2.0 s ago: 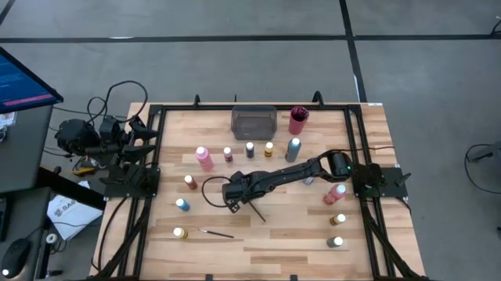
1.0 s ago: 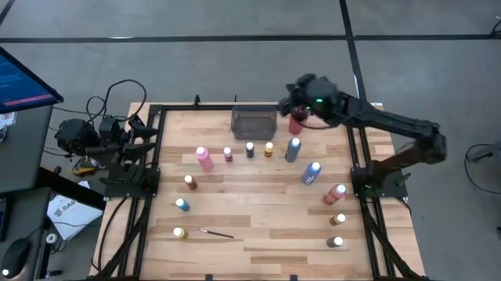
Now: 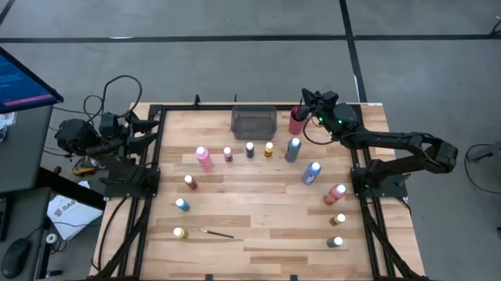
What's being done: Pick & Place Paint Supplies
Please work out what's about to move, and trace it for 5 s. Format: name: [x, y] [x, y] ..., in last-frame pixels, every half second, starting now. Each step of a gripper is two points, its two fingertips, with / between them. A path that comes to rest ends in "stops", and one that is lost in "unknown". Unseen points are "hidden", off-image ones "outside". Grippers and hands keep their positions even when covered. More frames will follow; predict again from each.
robot's right gripper: [303, 89]/[303, 89] [304, 88]/[304, 88] [301, 90]/[304, 88] [265, 132]/[270, 125] [217, 184]/[220, 174] [198, 212]/[200, 203] [197, 228]/[199, 219] [194, 232]/[196, 224] [200, 230]/[201, 226] [204, 225]/[204, 225] [200, 202]/[200, 202]

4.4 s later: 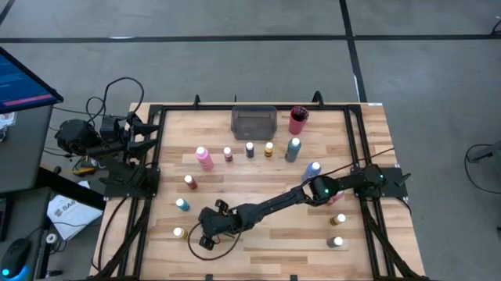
thin black paintbrush: [217, 233] hidden hidden hidden hidden hidden [301, 111] [300, 114] stops
robot's left gripper: [160, 127]/[158, 140] [160, 127]/[158, 140] [160, 127]/[158, 140] [159, 127]/[158, 139] [159, 124]/[159, 136] [158, 120]/[159, 131] [157, 118]/[159, 129] stops
robot's right gripper: [203, 227]/[203, 227] [200, 209]/[200, 209] [211, 151]/[211, 151] [265, 71]/[265, 71] [321, 52]/[321, 52] [312, 82]/[312, 82] [307, 90]/[307, 90] [304, 91]/[306, 90] [319, 91]/[322, 86] [329, 106]/[329, 105] [324, 119]/[324, 119]

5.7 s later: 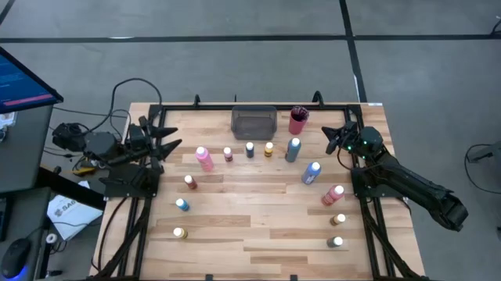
large pink paint bottle: [204, 158] [204, 158] [204, 158] [204, 158] [204, 158] [204, 158] [205, 159] [209, 153] [215, 142] [229, 122] [241, 110]
robot's left gripper: [177, 129]/[181, 139] [183, 134]/[186, 146] [202, 132]/[207, 144] [206, 132]/[209, 144] [198, 135]/[203, 149] [199, 142]/[204, 155] [201, 146]/[204, 154] [203, 150]/[205, 154] [208, 137]/[209, 141] [225, 110]/[228, 114] [238, 99]/[241, 103]

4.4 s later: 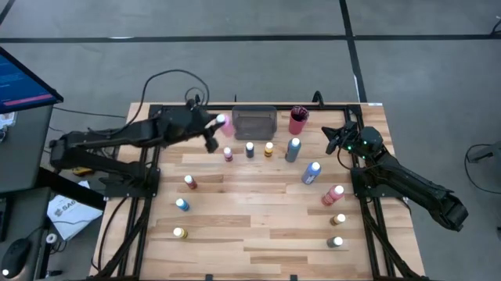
large pink paint bottle: [225, 125] [241, 109] [241, 111] stops
robot's left gripper: [221, 116]/[223, 120] [237, 100]/[240, 104] [240, 102]/[242, 106] [240, 105]/[243, 108] [239, 104]/[242, 108] [235, 100]/[241, 108] [233, 97]/[240, 106] [230, 86]/[238, 96] [263, 113]/[266, 128] [286, 124]/[287, 138] [289, 135]/[289, 148]

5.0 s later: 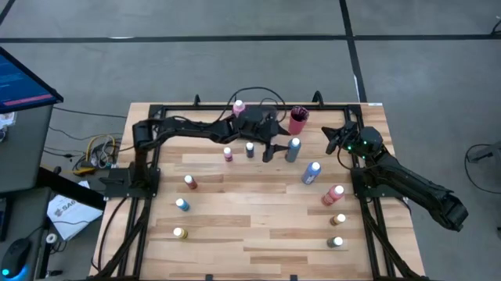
large teal paint bottle: [293, 150] [293, 150] [293, 150] [293, 150] [293, 150] [292, 143] [268, 101] [258, 107] [254, 112] stops
robot's left gripper: [289, 135]/[289, 148] [293, 135]/[293, 148] [297, 137]/[296, 149] [297, 140]/[296, 151] [296, 142]/[296, 147] [295, 133]/[295, 137] [268, 91]/[270, 95] [253, 100]/[255, 103] [254, 102]/[256, 106] [254, 103]/[256, 107] [251, 100]/[256, 107]

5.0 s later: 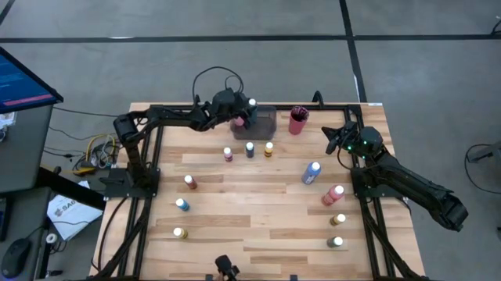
robot's left gripper: [251, 100]/[256, 107] [252, 97]/[258, 105] [248, 86]/[255, 94] [215, 74]/[222, 86] [181, 96]/[182, 98] [178, 116]/[178, 116] [173, 122]/[173, 122] [173, 123]/[173, 123] [173, 123]/[173, 123] [173, 124]/[173, 124] [181, 130]/[181, 130]
robot's right gripper: [321, 128]/[322, 127] [322, 128]/[322, 127] [321, 128]/[322, 127] [321, 128]/[322, 127] [322, 127]/[322, 127] [320, 127]/[320, 127] [337, 107]/[336, 105] [318, 154]/[323, 149] [316, 167]/[320, 161] [313, 171]/[318, 159] [313, 172]/[318, 160]

